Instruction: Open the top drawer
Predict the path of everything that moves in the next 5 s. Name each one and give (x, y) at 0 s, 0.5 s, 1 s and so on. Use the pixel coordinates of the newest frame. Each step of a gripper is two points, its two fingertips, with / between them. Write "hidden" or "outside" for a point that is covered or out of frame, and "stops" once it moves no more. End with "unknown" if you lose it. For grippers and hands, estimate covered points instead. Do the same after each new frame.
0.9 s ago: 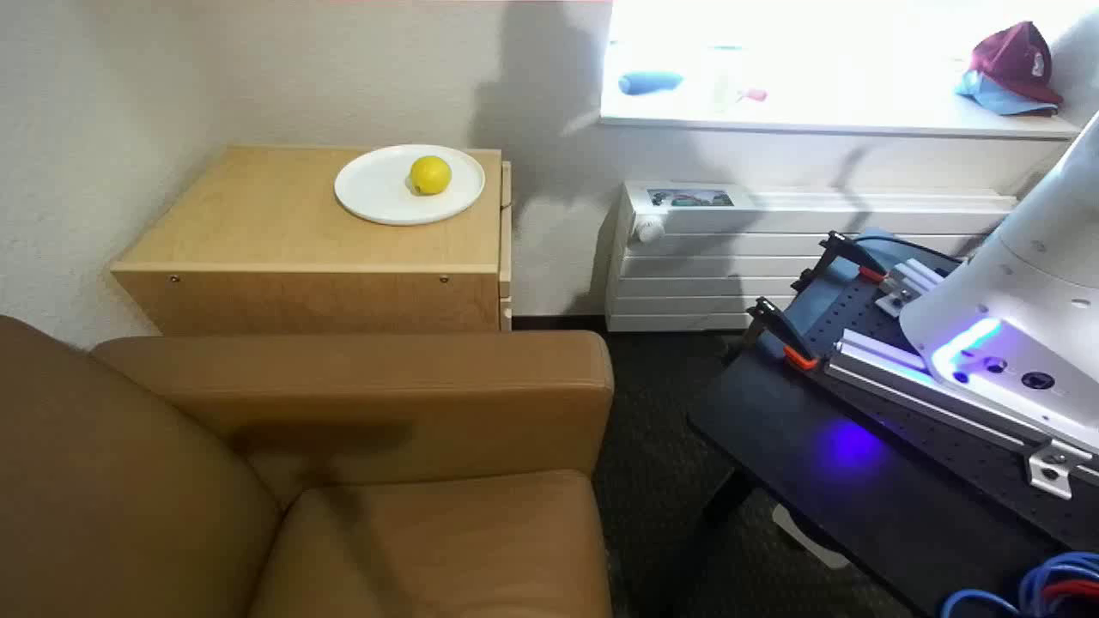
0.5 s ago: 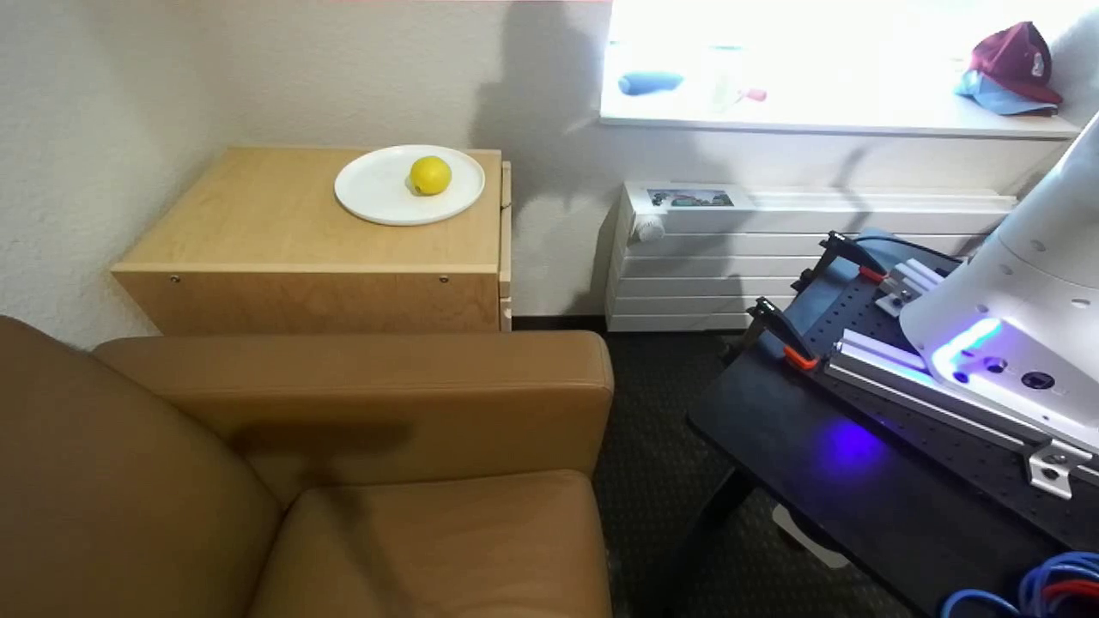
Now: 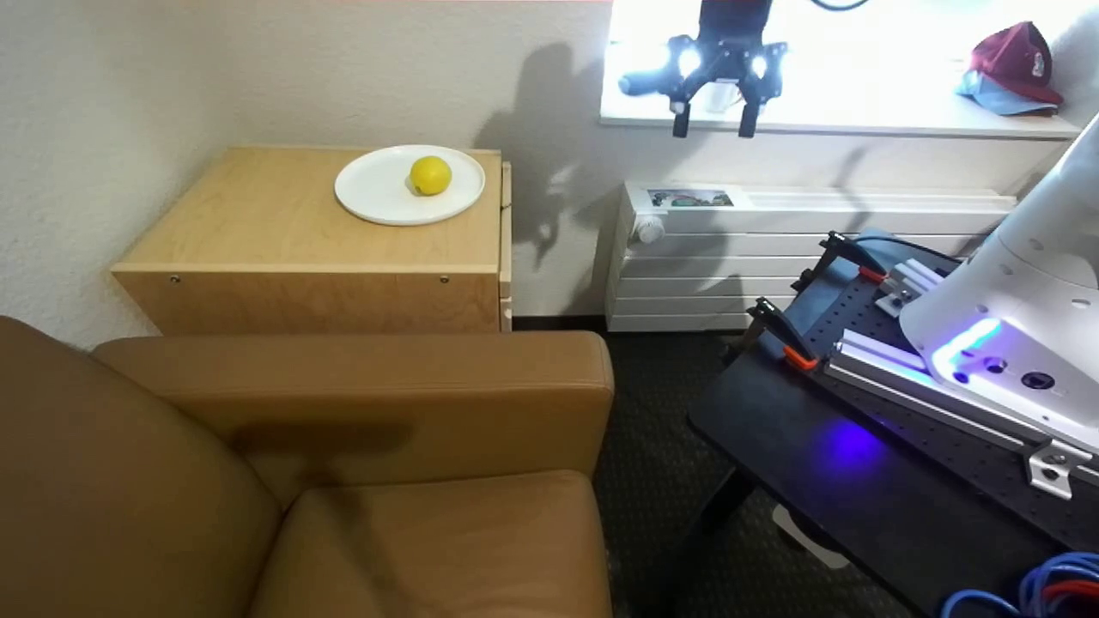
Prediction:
gripper: (741, 134)/(682, 135) (677, 157)/(615, 143) (647, 172)/(591, 160) (617, 218)/(565, 212) (606, 233)/(554, 226) (580, 237)/(532, 228) (564, 240)/(517, 229) (561, 247)/(515, 235) (548, 252)/(504, 236) stops

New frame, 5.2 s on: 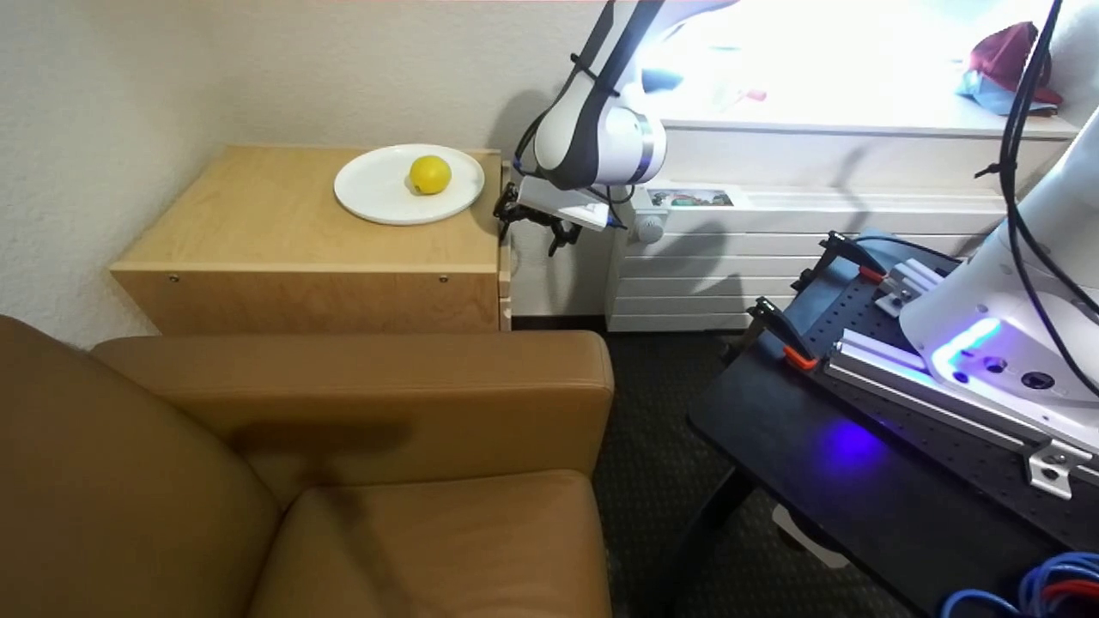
gripper: (549, 252)/(505, 238) (548, 249)/(505, 237) (561, 246)/(517, 235) (634, 268)/(593, 262) (652, 269)/(611, 264) (630, 223)/(585, 216) (597, 221)/(549, 210) (572, 250)/(525, 239) (568, 252)/(523, 241) (555, 258)/(510, 246) (554, 262)/(509, 251)

